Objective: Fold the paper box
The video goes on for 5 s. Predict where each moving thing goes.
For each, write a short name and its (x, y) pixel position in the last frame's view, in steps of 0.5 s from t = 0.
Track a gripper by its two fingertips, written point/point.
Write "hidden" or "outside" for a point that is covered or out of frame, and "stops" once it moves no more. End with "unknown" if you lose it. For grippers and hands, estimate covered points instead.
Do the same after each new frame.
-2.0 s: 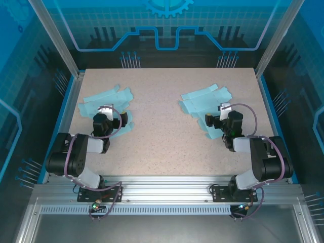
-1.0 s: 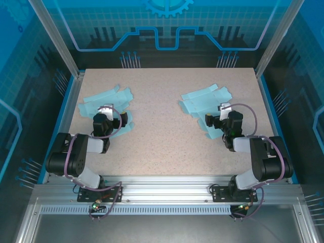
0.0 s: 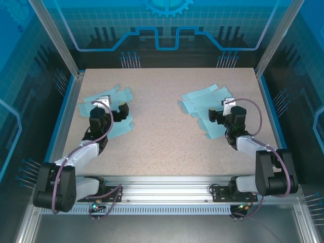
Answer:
light blue paper box: (209, 109) (209, 109) (209, 109) (208, 110) (206, 110) (200, 109) (183, 104) (181, 110) stops
robot's left gripper: (107, 105)/(124, 103) (148, 111)/(162, 107) (173, 113)/(184, 109) (180, 112)/(190, 108) (185, 110)/(187, 109) (177, 100)/(177, 100) (161, 94)/(161, 94) (158, 101)/(159, 101) (156, 99)/(156, 99) stops
robot's right gripper: (213, 109)/(230, 107) (217, 110)/(235, 110) (223, 110)/(241, 112) (228, 109)/(247, 113) (228, 110)/(247, 114) (226, 110)/(244, 114) (213, 107)/(230, 108) (205, 109)/(220, 108) (202, 107)/(216, 104) (204, 103)/(218, 100) (207, 105)/(222, 99)

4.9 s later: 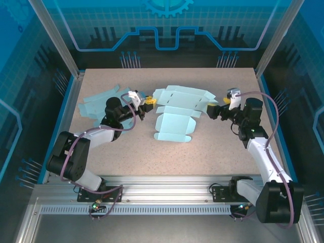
light blue paper box: (180, 110) (180, 111) (180, 109) (179, 108) (177, 109) (176, 110) (175, 111) (175, 114) (175, 115) (177, 116) (178, 116)
robot's left gripper: (156, 100)/(156, 100) (156, 100)/(156, 100) (156, 98)/(156, 99) (155, 97)/(155, 98) (152, 95)/(153, 97) (142, 80)/(153, 96) (151, 70)/(160, 92) (163, 79)/(166, 99) (171, 85)/(172, 96) (172, 95)/(172, 96) (171, 98)/(171, 98)
robot's right gripper: (208, 104)/(223, 99) (202, 103)/(214, 95) (200, 103)/(207, 98) (203, 100)/(203, 100) (200, 102)/(201, 102) (199, 101)/(199, 101) (194, 103)/(195, 103) (193, 103)/(193, 102) (191, 104)/(192, 103) (192, 104)/(193, 103) (196, 109)/(206, 103)

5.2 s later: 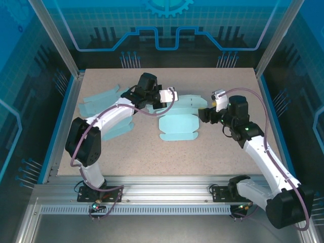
light blue paper box: (178, 115) (179, 119) (182, 121) (185, 121) (189, 123) (190, 118) (190, 116) (190, 116) (190, 118) stops
robot's left gripper: (171, 97)/(171, 98) (171, 101)/(171, 102) (176, 99)/(176, 99) (177, 102)/(177, 102) (181, 103)/(181, 103) (183, 100)/(183, 100) (183, 98)/(183, 99) (183, 99)/(183, 99) (183, 101)/(183, 101) stops
robot's right gripper: (200, 109)/(212, 104) (204, 111)/(221, 111) (206, 114)/(220, 117) (209, 112)/(218, 116) (211, 106)/(219, 110) (205, 99)/(212, 103) (200, 97)/(208, 101) (197, 98)/(200, 100) (203, 104)/(210, 108) (209, 116)/(212, 118) (206, 115)/(212, 118)

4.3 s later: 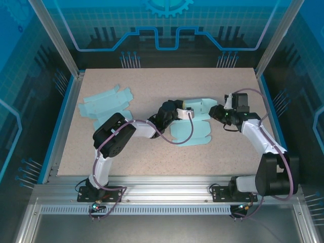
robot's right gripper: (210, 112)/(214, 114) (207, 117)/(212, 120) (206, 116)/(212, 119) (205, 113)/(208, 115) (201, 112)/(204, 114) (199, 113)/(202, 116) (211, 109)/(216, 113) (224, 109)/(229, 113) (215, 103)/(220, 106) (211, 107)/(216, 110) (208, 114)/(213, 117)

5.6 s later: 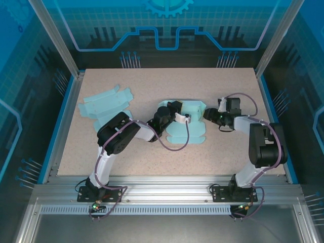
light blue paper box: (184, 120) (184, 120) (184, 120) (184, 120) (185, 119) (187, 116) (192, 118) (193, 121) (192, 124) stops
robot's left gripper: (182, 103)/(182, 103) (181, 103)/(181, 103) (181, 103)/(181, 103) (181, 103)/(181, 103) (181, 103)/(181, 103) (182, 94)/(185, 105) (156, 71)/(176, 82) (147, 93)/(163, 94) (162, 107)/(176, 108) (164, 109)/(178, 111) (169, 107)/(184, 109)
robot's right gripper: (204, 114)/(210, 117) (199, 114)/(207, 116) (196, 114)/(203, 116) (195, 110)/(202, 112) (196, 109)/(200, 110) (201, 108)/(202, 108) (206, 104)/(208, 105) (208, 110)/(209, 110) (205, 112)/(206, 112) (205, 113)/(206, 113) (209, 113)/(211, 113)

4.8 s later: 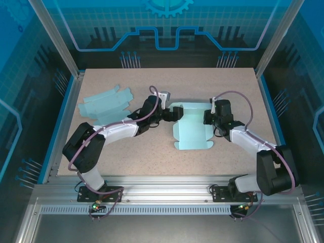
robot's left gripper: (167, 108)/(182, 110) (163, 108)/(178, 109) (146, 123)/(159, 123) (169, 135)/(179, 136) (172, 120)/(183, 121) (179, 119)/(187, 120) (183, 117)/(189, 118) (179, 117)/(187, 119) (168, 116)/(181, 118) (176, 123)/(191, 128) (171, 120)/(188, 123)

